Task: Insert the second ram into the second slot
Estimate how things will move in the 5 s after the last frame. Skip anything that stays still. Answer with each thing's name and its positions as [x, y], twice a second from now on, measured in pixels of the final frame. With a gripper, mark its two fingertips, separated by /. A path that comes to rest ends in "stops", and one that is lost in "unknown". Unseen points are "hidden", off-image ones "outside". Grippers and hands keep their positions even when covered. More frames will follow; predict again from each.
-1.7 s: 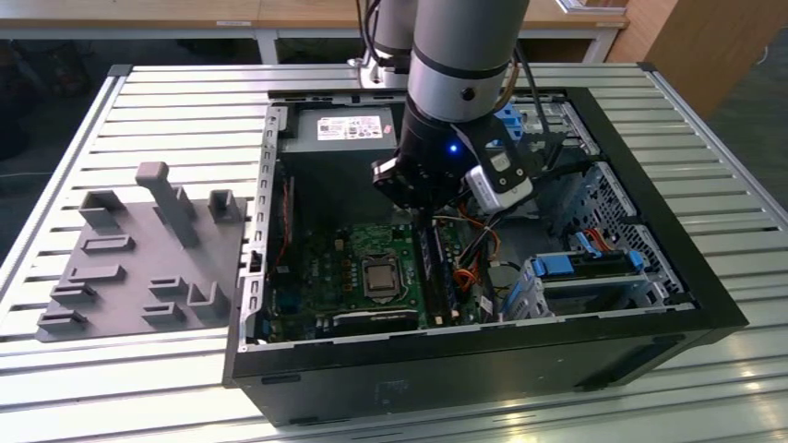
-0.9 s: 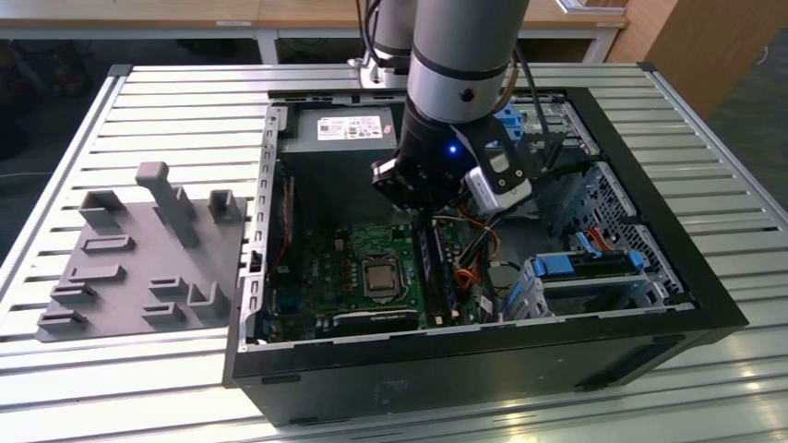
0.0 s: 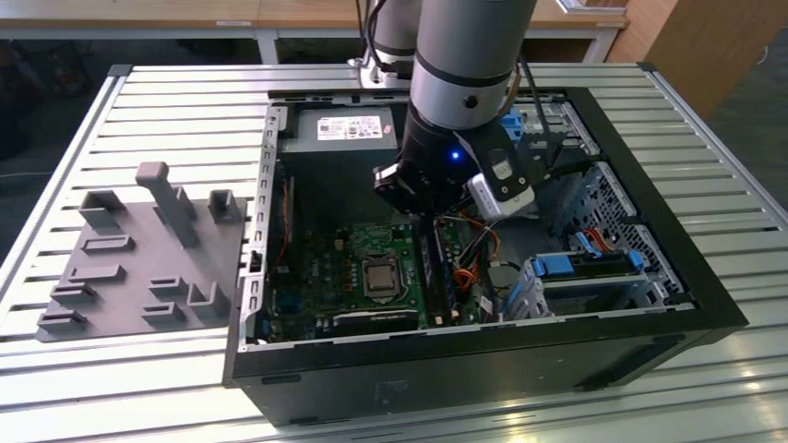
dark RAM stick: [432, 257] [432, 260] [432, 263] [432, 265] [433, 266] [433, 268] [433, 270] stops
gripper: [427, 228]/[424, 228] [427, 231]/[425, 231] [427, 236]/[424, 236] [426, 238]/[424, 238] [429, 239]/[427, 239] [429, 241]/[427, 241] [429, 244]/[427, 244] [429, 246]/[427, 246] stops

